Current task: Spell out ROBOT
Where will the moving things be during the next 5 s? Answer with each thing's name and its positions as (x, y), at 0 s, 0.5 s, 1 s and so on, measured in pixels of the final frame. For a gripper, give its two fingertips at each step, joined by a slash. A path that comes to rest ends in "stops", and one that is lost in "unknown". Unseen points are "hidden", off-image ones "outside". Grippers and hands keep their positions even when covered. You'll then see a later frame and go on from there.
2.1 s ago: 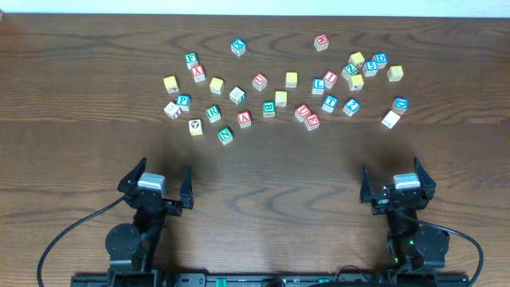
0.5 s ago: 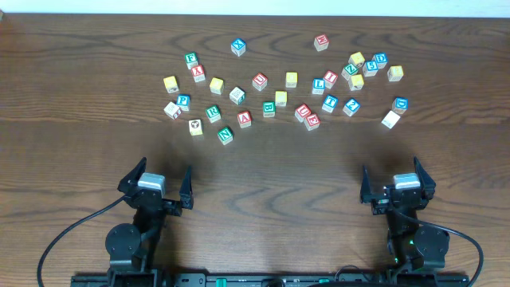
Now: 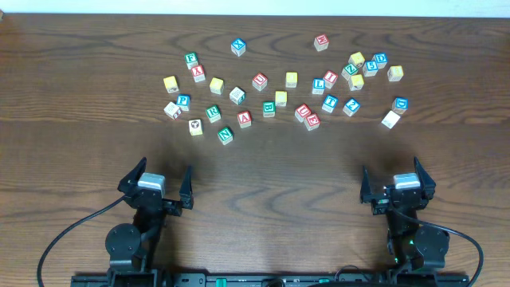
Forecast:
robot's left gripper: (147, 159)/(188, 167) (147, 159)/(188, 167) (153, 162)/(192, 169) (138, 131)/(182, 130) (150, 120)/(189, 114) (162, 123)/(200, 111) (166, 105)/(205, 90) (181, 110)/(216, 98) (197, 101)/(232, 93) (195, 103)/(229, 92) (199, 116)/(231, 105)

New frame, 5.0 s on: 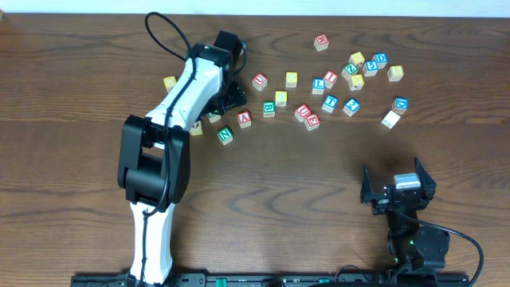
robot's left gripper: (199, 116)/(231, 105) (198, 113)/(230, 101) (205, 111)/(225, 104) (205, 111)/(225, 104) (204, 116)/(224, 109) (206, 120)/(225, 113) (209, 118)/(223, 114) (212, 116)/(220, 114) (205, 94)/(215, 92) (187, 129)/(198, 129) (208, 166)/(219, 166)

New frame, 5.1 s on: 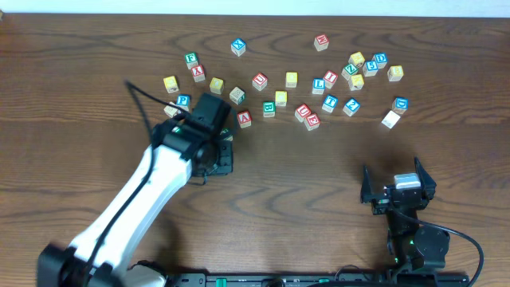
robot's left gripper: (213, 164)/(222, 164) (218, 172)/(227, 172) (221, 169)/(230, 169) (221, 170)/(230, 169) (224, 165)/(232, 165) (222, 167)/(230, 167) (223, 168)/(231, 168) (223, 167)/(232, 167) (220, 168)/(235, 168) (215, 170)/(237, 170) (215, 139)/(246, 139)

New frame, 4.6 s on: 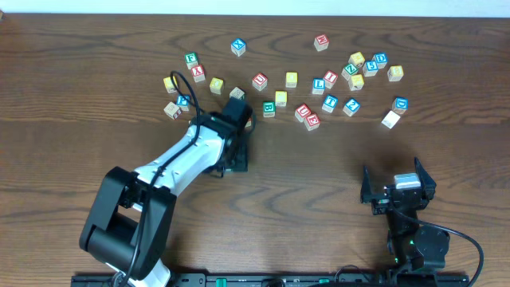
robot's left gripper: (216, 165)/(239, 165) (213, 137)/(246, 138) (200, 117)/(238, 119) (191, 53)/(231, 58) (191, 62)/(225, 73) (191, 70)/(224, 79) (201, 75)/(219, 81) (205, 75)/(224, 80) (206, 78)/(224, 83) stops

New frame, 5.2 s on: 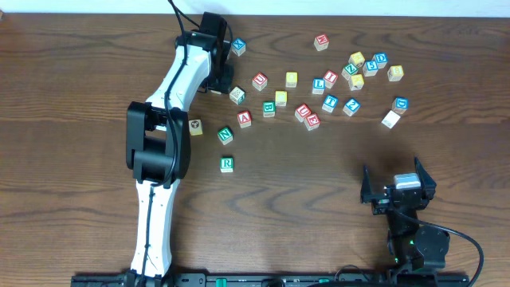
robot's left gripper: (207, 82)/(224, 87) (209, 83)/(223, 87) (212, 84)/(221, 87) (212, 84)/(221, 86) (211, 74)/(220, 76) (192, 47)/(204, 48) (183, 104)/(195, 104) (228, 148)/(239, 149) (241, 161)/(251, 161) stops

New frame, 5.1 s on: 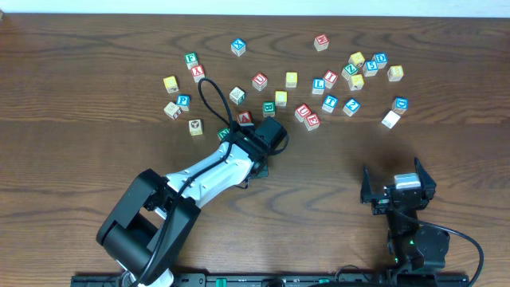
robot's left gripper: (238, 167)/(248, 166) (238, 167)/(248, 166) (237, 166)/(250, 166) (237, 166)/(251, 166) (237, 166)/(251, 166) (238, 156)/(253, 155) (229, 148)/(252, 147) (222, 149)/(255, 150) (225, 148)/(260, 151) (226, 147)/(260, 151) (209, 139)/(243, 141)

